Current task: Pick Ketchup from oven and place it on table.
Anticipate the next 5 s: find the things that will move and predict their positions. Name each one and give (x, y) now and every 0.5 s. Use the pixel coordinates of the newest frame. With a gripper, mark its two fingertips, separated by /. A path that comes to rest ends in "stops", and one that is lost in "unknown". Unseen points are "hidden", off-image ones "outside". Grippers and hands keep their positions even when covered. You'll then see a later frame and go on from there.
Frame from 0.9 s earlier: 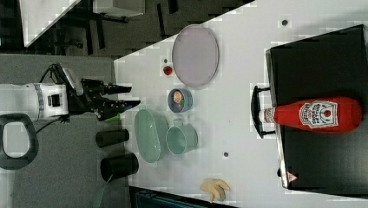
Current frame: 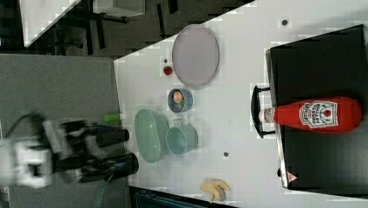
red plush ketchup bottle: (316, 115) (316, 115) (316, 115) (318, 115) (321, 115) (295, 107) (215, 86) (166, 88) (190, 104) (207, 112) (219, 113)
black robot gripper: (116, 133)/(125, 164) (194, 115)/(201, 151) (272, 96)/(277, 137) (298, 94)/(302, 133) (308, 97)/(310, 131) (286, 92)/(287, 123) (207, 75)/(210, 102) (156, 82)/(166, 99) (182, 98)/(192, 113) (193, 101)/(203, 116) (188, 91)/(200, 109)

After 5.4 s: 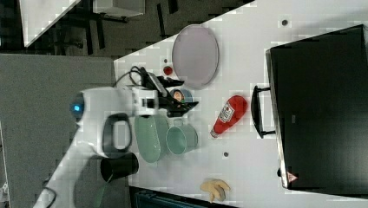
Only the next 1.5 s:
black robot gripper: (184, 82)/(198, 102) (161, 86)/(174, 108) (137, 90)/(150, 113) (117, 93)/(129, 118)

